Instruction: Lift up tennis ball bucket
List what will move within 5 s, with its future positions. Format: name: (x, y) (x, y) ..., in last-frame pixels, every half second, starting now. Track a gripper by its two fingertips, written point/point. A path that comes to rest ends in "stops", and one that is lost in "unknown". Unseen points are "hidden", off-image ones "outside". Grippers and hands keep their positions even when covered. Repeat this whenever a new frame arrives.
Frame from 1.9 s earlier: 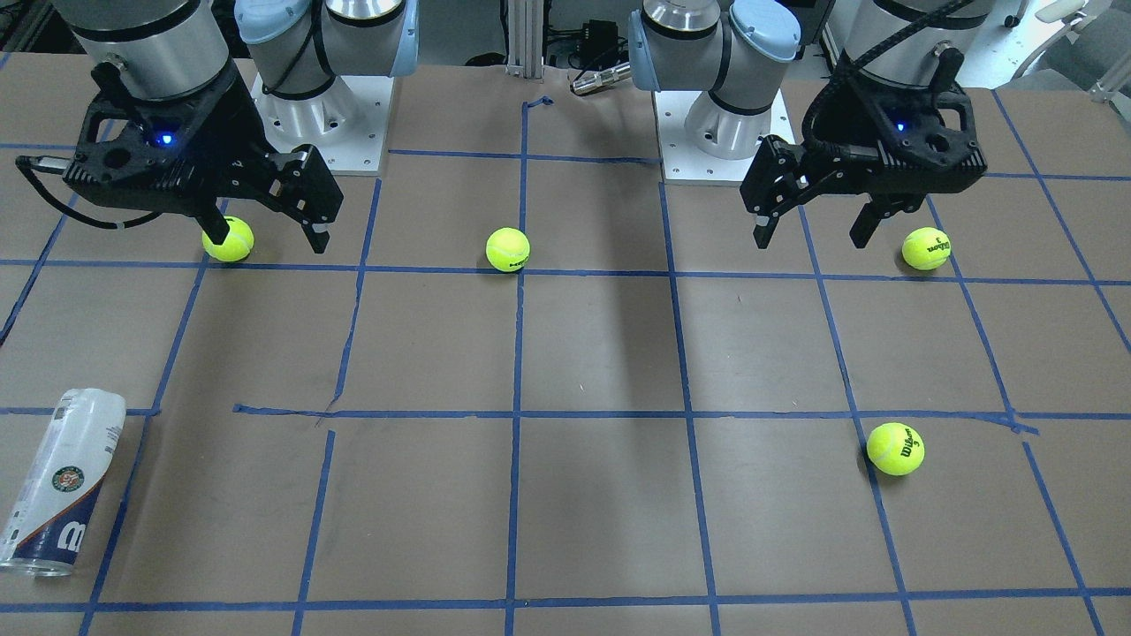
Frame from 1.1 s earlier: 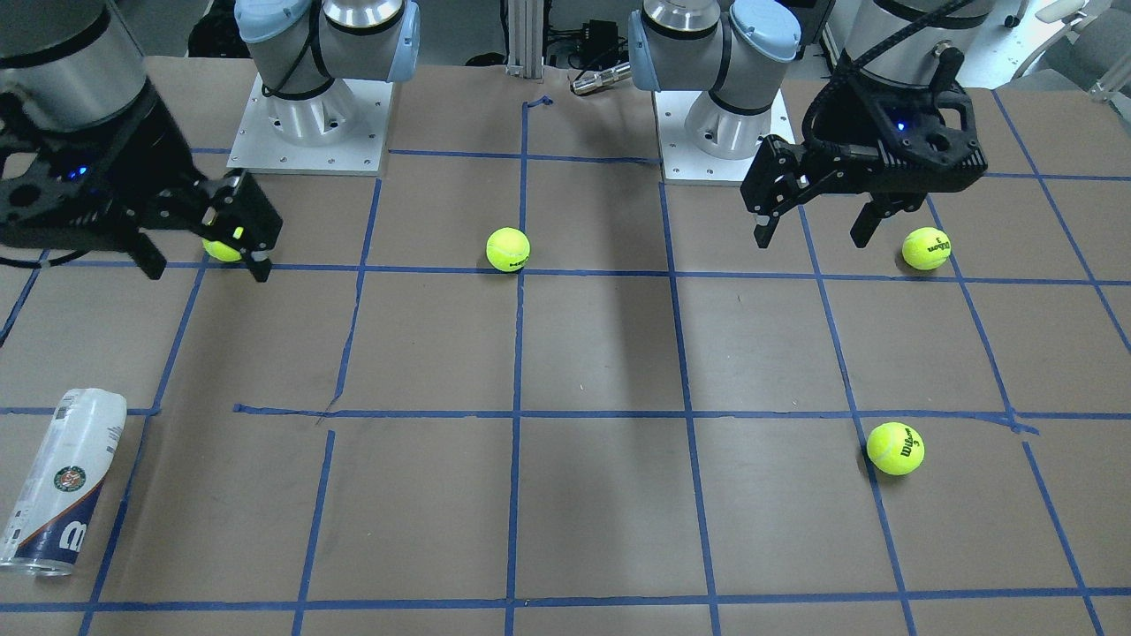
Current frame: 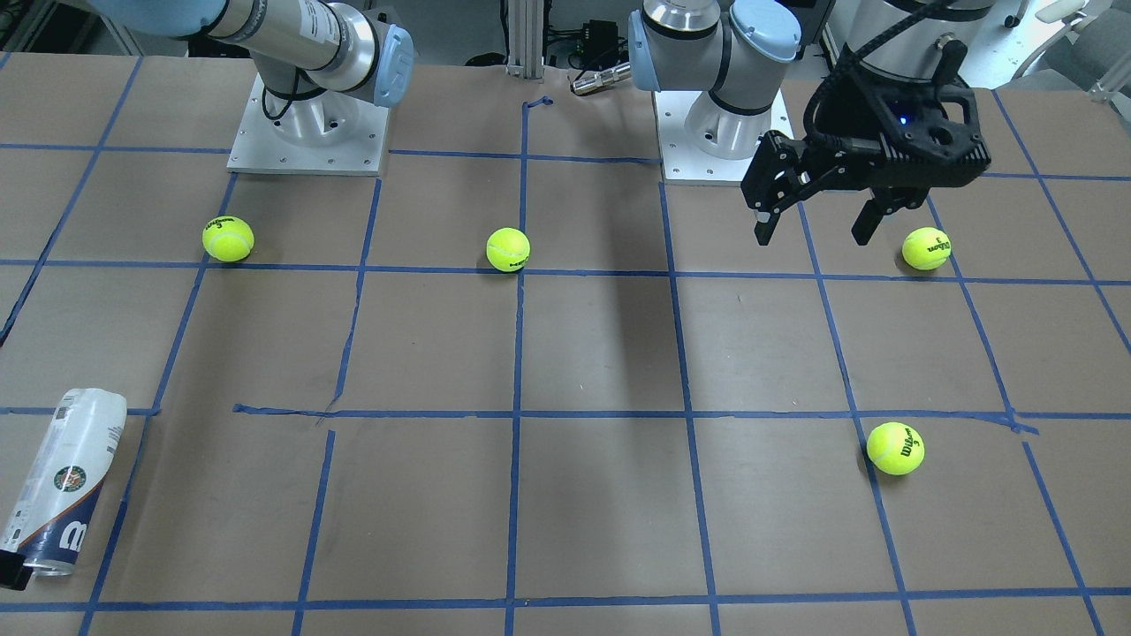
clear tennis ball can: (64, 481) (64, 481) (63, 482) (62, 485) (59, 485) (53, 484) (148, 473) (244, 462) (337, 457) (426, 459) (499, 462)
robot's left gripper: (852, 241)/(763, 241) (842, 236)/(753, 235) (821, 235)/(732, 227) (835, 236)/(744, 228) (835, 243)/(746, 236) stops
robot's right gripper: (22, 578)/outside (60, 584)/outside (75, 565)/(3, 557) (85, 554)/(14, 548) (73, 564)/(12, 563) (74, 561)/(6, 569) (191, 520)/(121, 555) (347, 471)/(294, 520) (457, 460)/(424, 514) (534, 450)/(522, 502) (572, 435)/(567, 486)

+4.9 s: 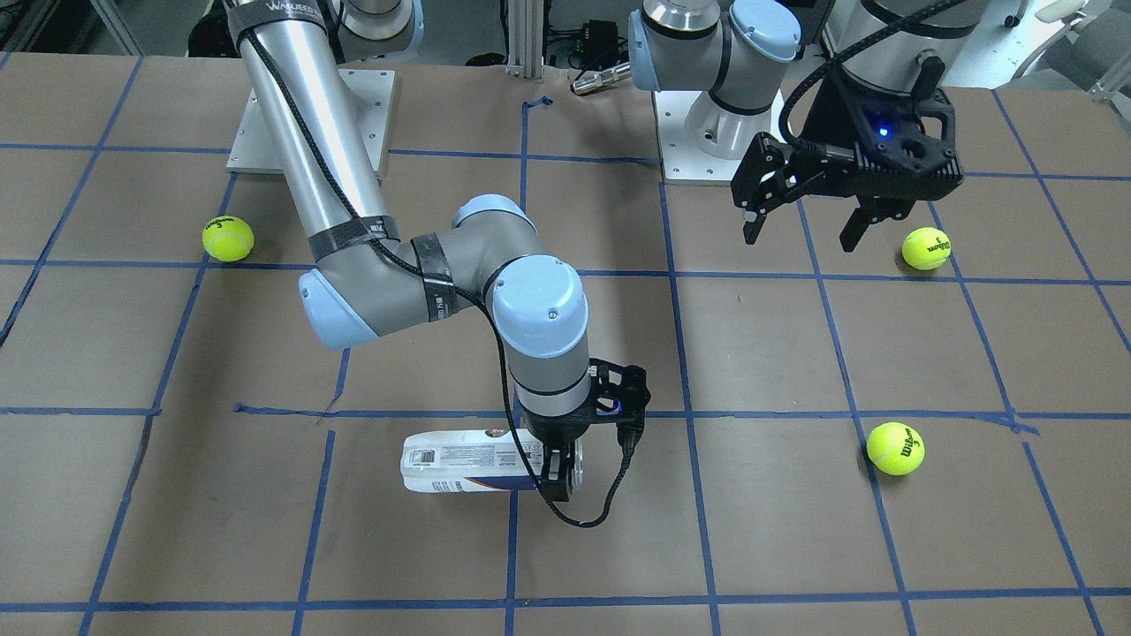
clear tennis ball can: (491, 461) (518, 463) (528, 464) (538, 464) stops
robot's left gripper: (839, 247)/(751, 241) (841, 247)/(752, 241) (841, 247)/(752, 240) (838, 248)/(749, 242) (827, 253)/(741, 246) (814, 261)/(731, 254) (772, 339)/(697, 328) (708, 426)/(645, 409) (661, 464)/(610, 449) (615, 459)/(574, 446) (603, 463)/(566, 451)
robot's right gripper: (567, 435)/(561, 487) (599, 427)/(596, 479) (606, 416)/(604, 479) (574, 426)/(558, 491) (465, 404)/(423, 474) (406, 305)/(334, 363) (381, 256)/(289, 286) (356, 230)/(262, 237) (332, 204)/(232, 216) (316, 203)/(218, 213) (315, 204)/(218, 214)

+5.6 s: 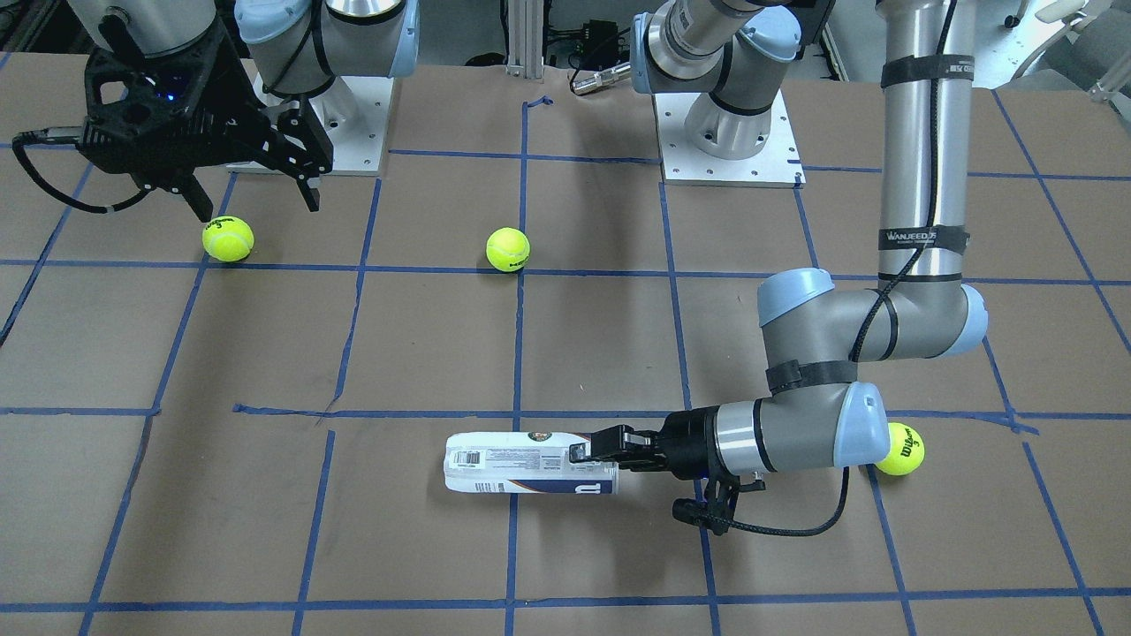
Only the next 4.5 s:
clear tennis ball can: (530, 463) (546, 465) (570, 473) (586, 474) (597, 468) (607, 463) stops
robot's left gripper: (590, 461)/(568, 454) (574, 449)/(572, 448) (573, 441)/(569, 441) (589, 454)/(584, 454) (598, 440)/(593, 440) (588, 438)/(582, 437) (609, 426)/(548, 417) (666, 314)/(572, 302) (716, 210)/(625, 204) (786, 218)/(694, 215)

